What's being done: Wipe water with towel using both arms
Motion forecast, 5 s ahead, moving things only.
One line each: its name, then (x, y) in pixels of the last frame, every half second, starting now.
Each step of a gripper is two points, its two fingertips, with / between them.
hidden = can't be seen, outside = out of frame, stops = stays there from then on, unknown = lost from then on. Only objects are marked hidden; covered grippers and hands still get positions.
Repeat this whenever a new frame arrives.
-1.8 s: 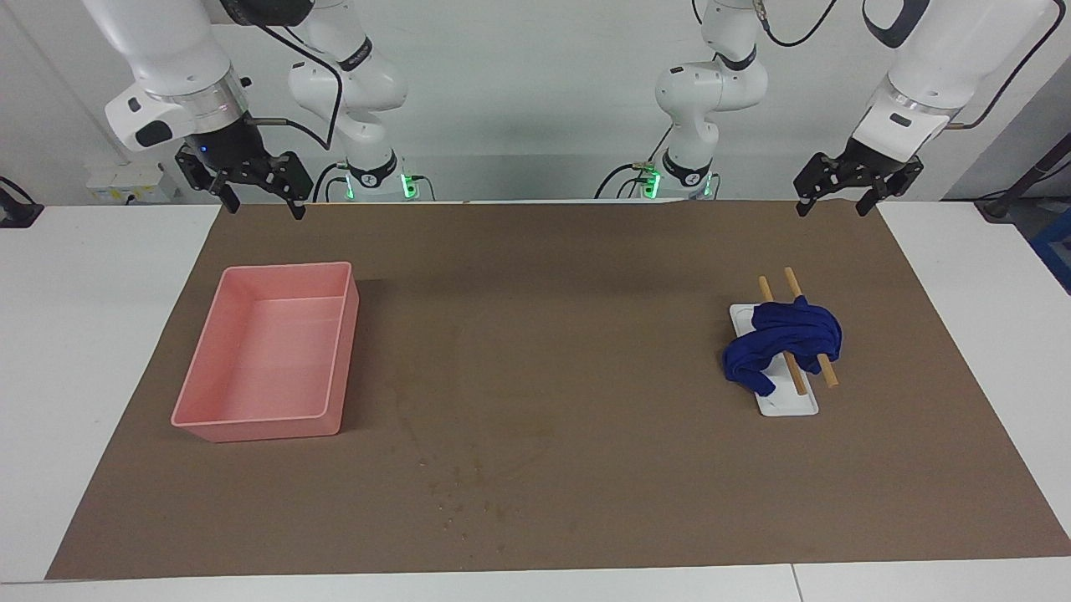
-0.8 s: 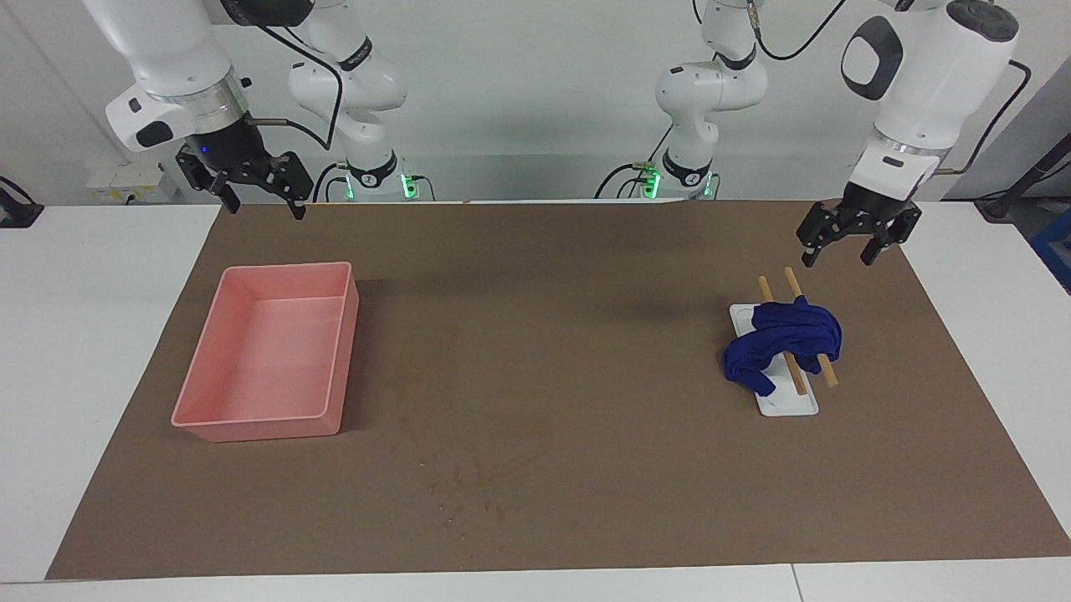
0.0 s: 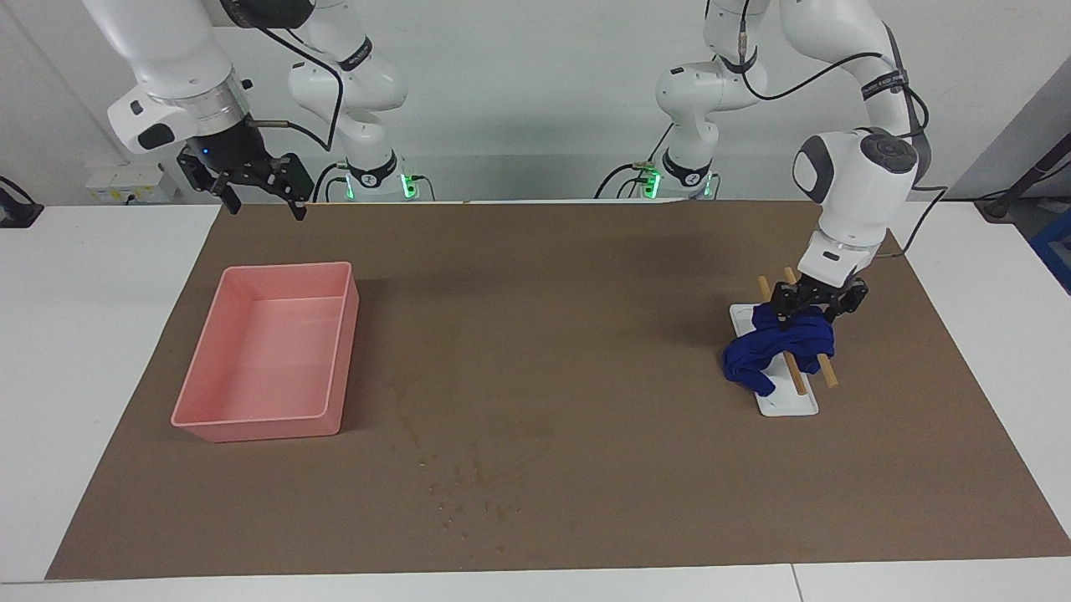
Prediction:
blue towel: (780, 344) (782, 343) (784, 336) (676, 298) (574, 273) (497, 254) (496, 256) (487, 249) (494, 248) (495, 252) (491, 257)
robot's left gripper: (785, 328)/(826, 326) (806, 326)/(825, 324) (801, 297)/(807, 294) (696, 269)/(695, 262) (575, 235)/(572, 228) (517, 223)/(514, 216) (512, 220)/(508, 213) (502, 214)/(498, 207) (497, 211)/(494, 204) (498, 212)/(495, 205) (523, 229)/(509, 203)
robot's right gripper: (238, 209)/(299, 215) (237, 209)/(298, 216) (237, 208)/(297, 215) (238, 208)/(298, 215) (312, 209)/(364, 221) (408, 206)/(438, 229) (457, 214)/(475, 247) (467, 228)/(481, 262) (487, 233)/(502, 261) (493, 247)/(496, 254) (486, 251)/(490, 256)

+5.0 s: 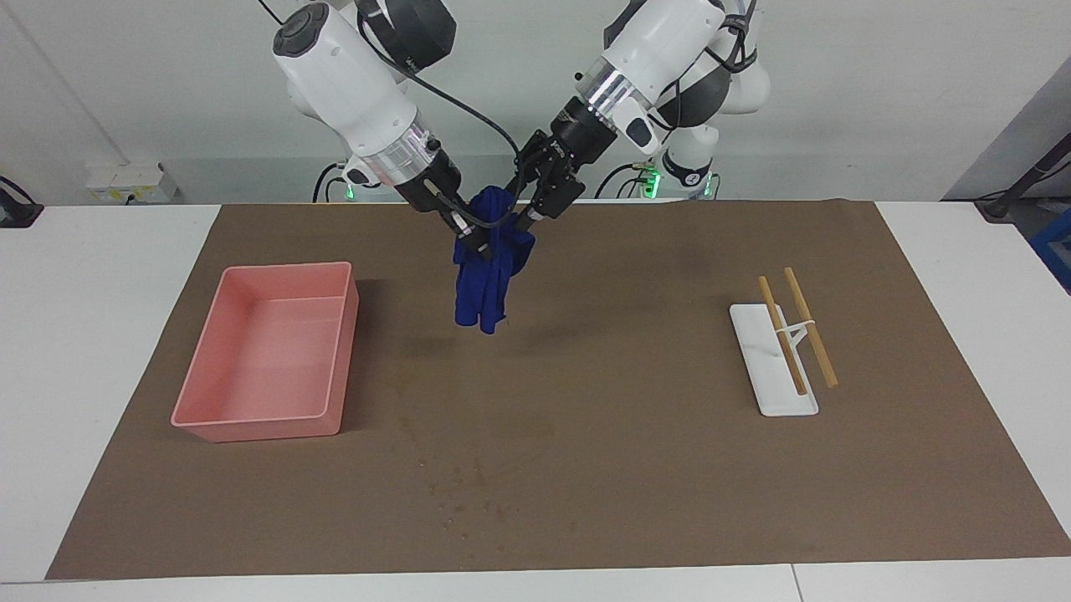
blue towel: (490, 258) (460, 286) (427, 363) (409, 410) (407, 410) (409, 374) (406, 316) (387, 258) (345, 236) (278, 258) (284, 271)
robot's left gripper: (529, 232)/(514, 205) (630, 270)/(637, 244) (716, 260)/(759, 247) (788, 236)/(843, 231) (797, 232)/(852, 229) (797, 212)/(853, 210) stops
robot's right gripper: (486, 251)/(489, 256) (447, 287)/(453, 291) (426, 389)/(432, 393) (399, 407)/(405, 411) (401, 407)/(406, 411) (406, 367)/(411, 371) (403, 291)/(409, 295) (390, 246)/(396, 250) (337, 218)/(344, 222) (270, 248)/(277, 251) (276, 264)/(283, 267)

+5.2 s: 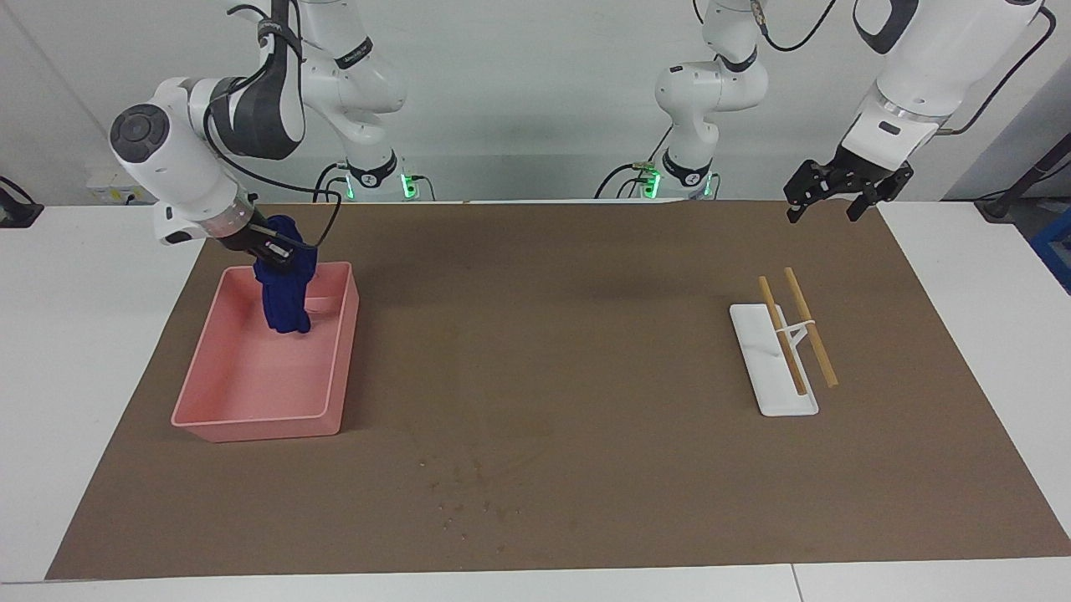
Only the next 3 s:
blue towel: (286, 276) (310, 314) stops
robot's right gripper: (278, 265)/(285, 269) (257, 258)/(290, 273) (224, 250)/(275, 260) (238, 203)/(299, 208) (241, 206)/(303, 210) (240, 213)/(300, 218) (239, 213)/(299, 218)

